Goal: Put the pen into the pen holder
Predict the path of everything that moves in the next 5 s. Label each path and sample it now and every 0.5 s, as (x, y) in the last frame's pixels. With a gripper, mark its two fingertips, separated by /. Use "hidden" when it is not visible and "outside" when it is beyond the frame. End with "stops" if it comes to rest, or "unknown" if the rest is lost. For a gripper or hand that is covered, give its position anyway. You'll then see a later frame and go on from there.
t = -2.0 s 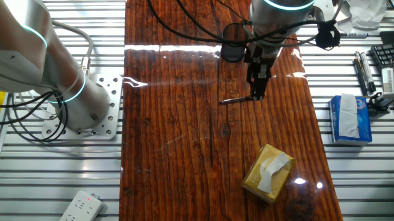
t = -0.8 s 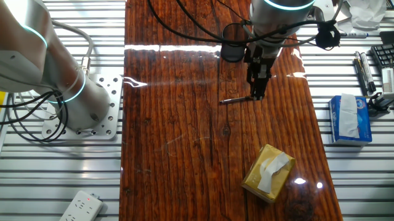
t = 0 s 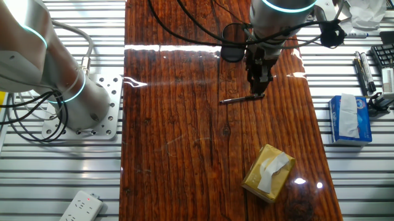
gripper: (249, 71)/(254, 92) (250, 80)/(252, 85) (251, 82)/(251, 82) (251, 82)/(251, 82) (250, 82)/(250, 82) (250, 81)/(250, 81) (250, 82)/(251, 86) (245, 81)/(250, 97) (242, 83)/(247, 100) (239, 84)/(245, 101) (239, 87)/(242, 99)

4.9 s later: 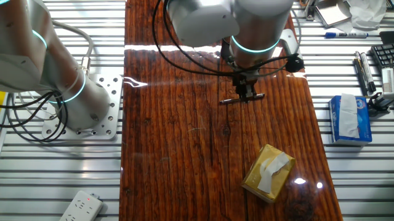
gripper: (239, 86)/(243, 101) (239, 89)/(243, 99) (239, 88)/(243, 99) (239, 88)/(243, 99) (239, 88)/(243, 99) (239, 88)/(243, 99) (238, 89)/(242, 99) (237, 93)/(241, 104) (238, 97)/(240, 103) stops

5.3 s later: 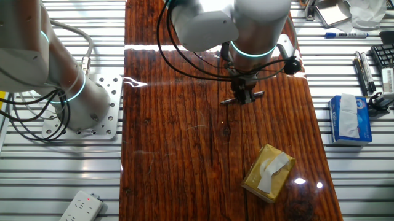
black pen: (243, 98) (243, 97) (246, 94) (248, 91) (248, 86) (247, 81) (245, 79) (244, 77) stops
gripper: (238, 99)/(239, 101) (239, 98)/(240, 99) (243, 95)/(243, 96) (245, 91)/(245, 93) (245, 87)/(245, 89) (244, 82)/(244, 84) (241, 78)/(241, 80) stops

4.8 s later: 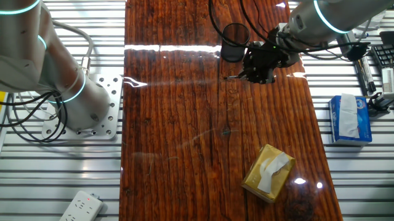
black pen: (243, 76) (243, 75) (243, 74) (241, 71) (236, 65) (232, 58) (228, 49) (226, 39) (225, 34) stops
gripper: (242, 77)/(242, 79) (241, 77)/(242, 79) (241, 77)/(242, 79) (238, 73)/(239, 75) (235, 68)/(235, 70) (229, 57)/(230, 59) (226, 45)/(227, 47) (222, 35)/(222, 37) stops

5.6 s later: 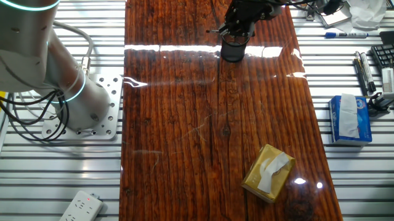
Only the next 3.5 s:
black pen: (227, 32) (227, 32) (227, 32) (231, 39) stops

